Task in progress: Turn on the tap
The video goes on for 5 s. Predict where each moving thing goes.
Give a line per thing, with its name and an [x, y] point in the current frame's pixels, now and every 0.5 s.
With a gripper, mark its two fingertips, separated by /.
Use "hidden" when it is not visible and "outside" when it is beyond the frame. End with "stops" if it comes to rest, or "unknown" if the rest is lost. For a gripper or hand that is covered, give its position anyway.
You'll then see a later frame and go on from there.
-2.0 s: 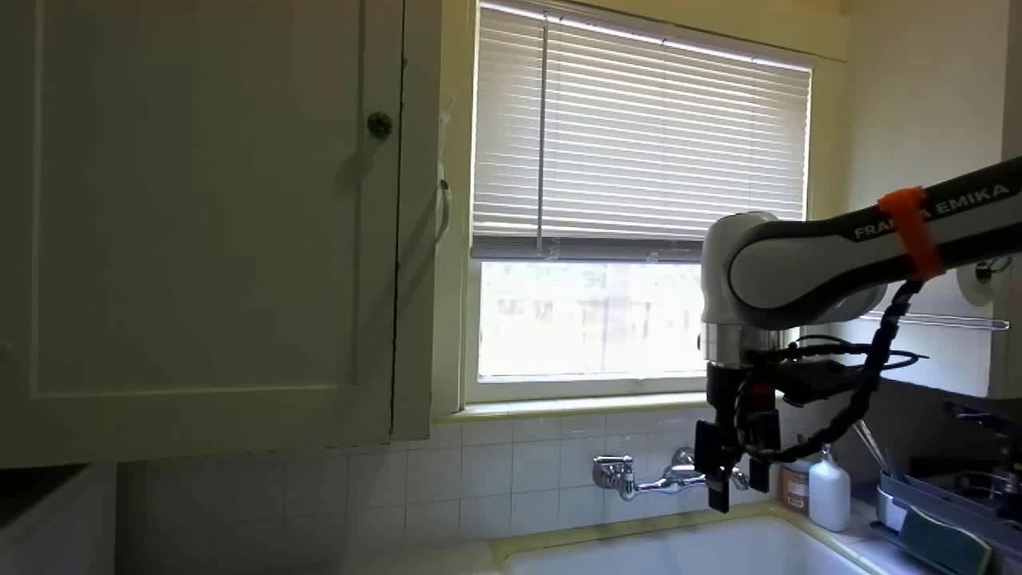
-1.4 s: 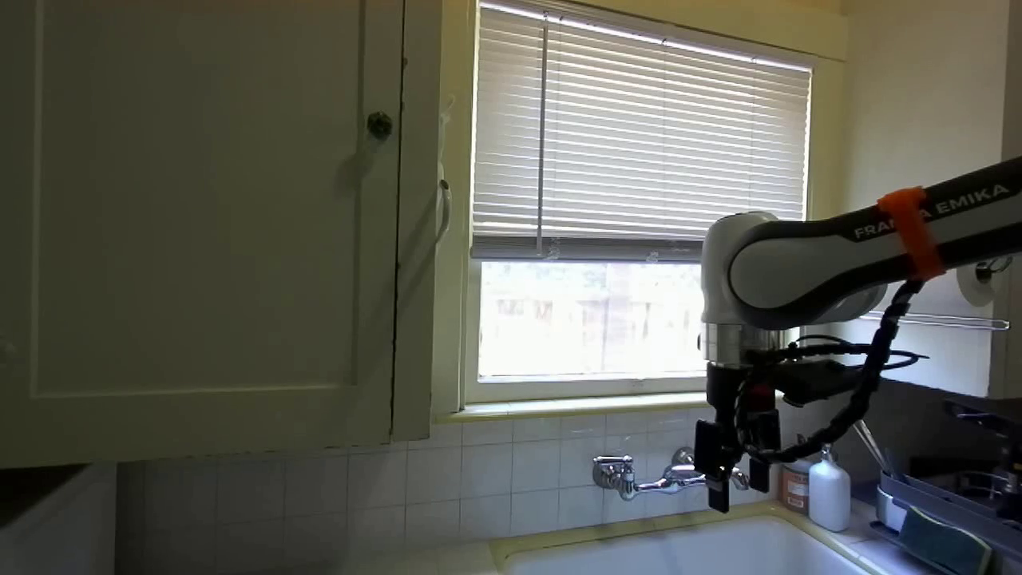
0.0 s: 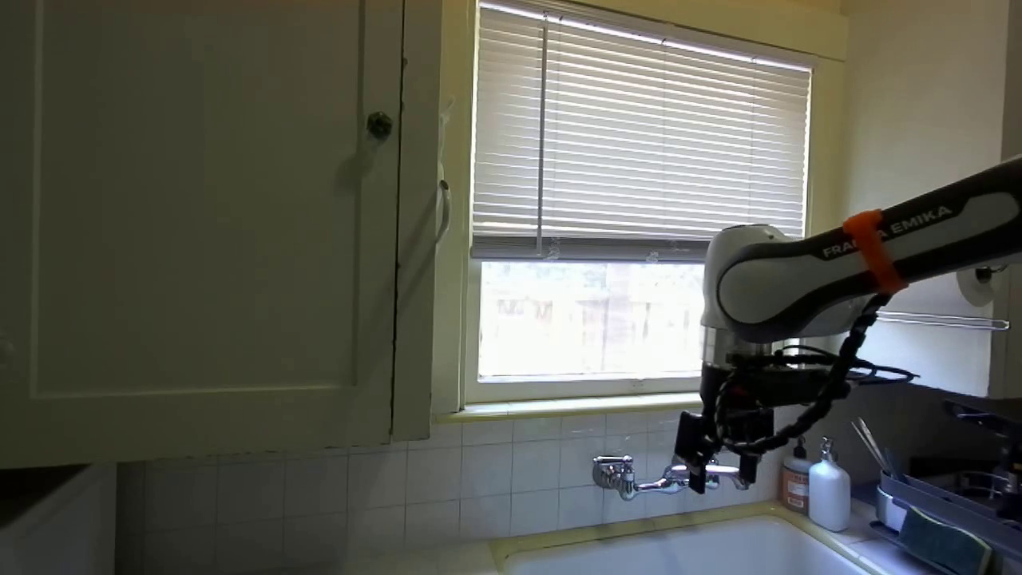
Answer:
gripper: [745, 480]/[700, 490] [724, 460]/[678, 465] [697, 430]/[657, 435] [714, 421]/[676, 427] [724, 420]/[687, 428] [711, 431]/[688, 437] [711, 435]/[708, 435] [717, 435]/[717, 435] [725, 444]/[725, 444] [727, 445]/[727, 445] [735, 451]/[735, 451]

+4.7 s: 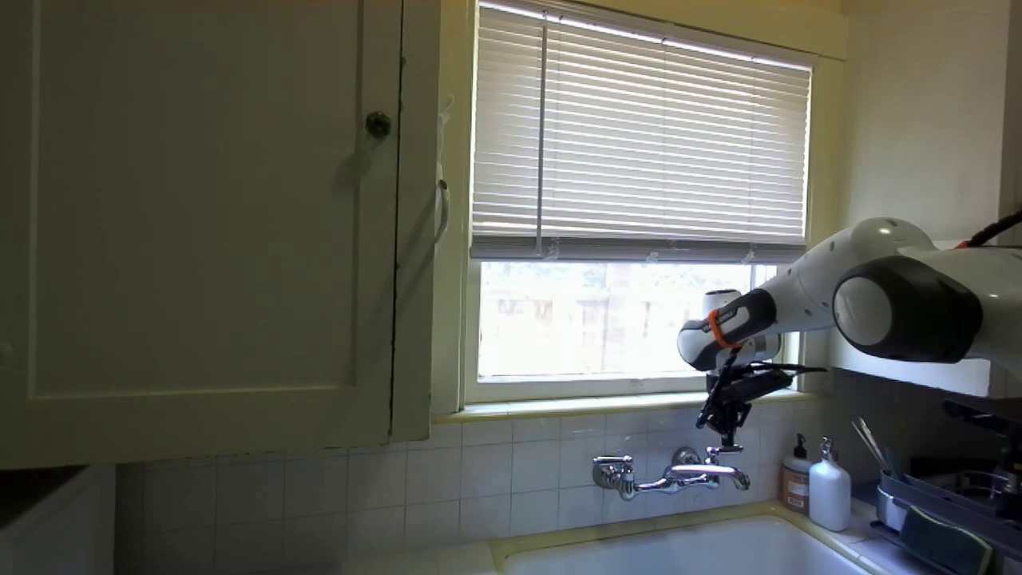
gripper: [730, 447]/[730, 447] [740, 456]/[739, 456] [750, 455]/[749, 455] [751, 421]/[750, 421] [719, 424]/[719, 424] [659, 446]/[659, 446] [612, 448]/[612, 448] [596, 443]/[596, 443] [600, 457]/[600, 457] [609, 466]/[609, 466] [619, 469]/[619, 469]

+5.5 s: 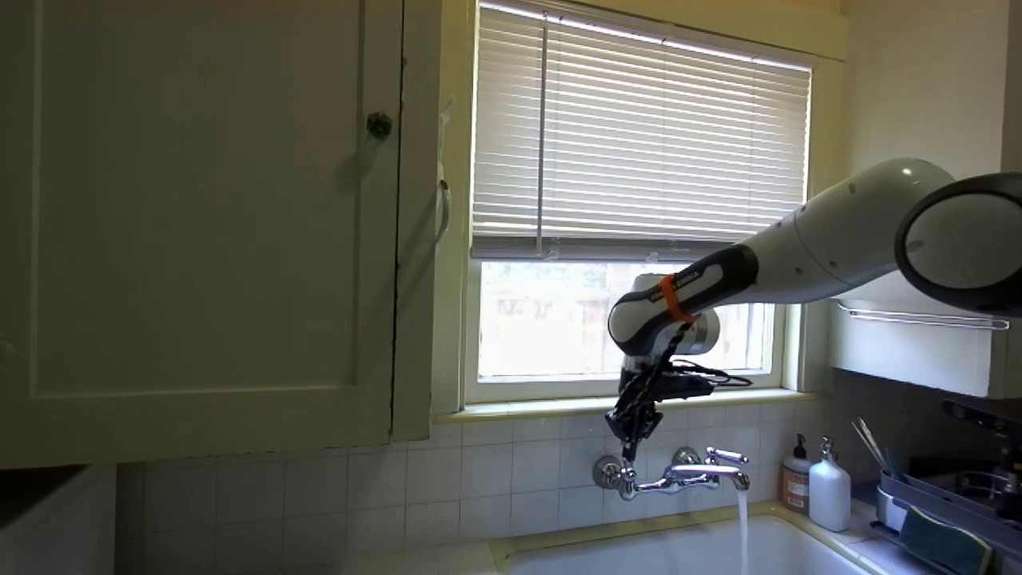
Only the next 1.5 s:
gripper: [630, 459]/[629, 459] [701, 415]/[692, 417] [764, 395]/[732, 400] [785, 383]/[739, 388]

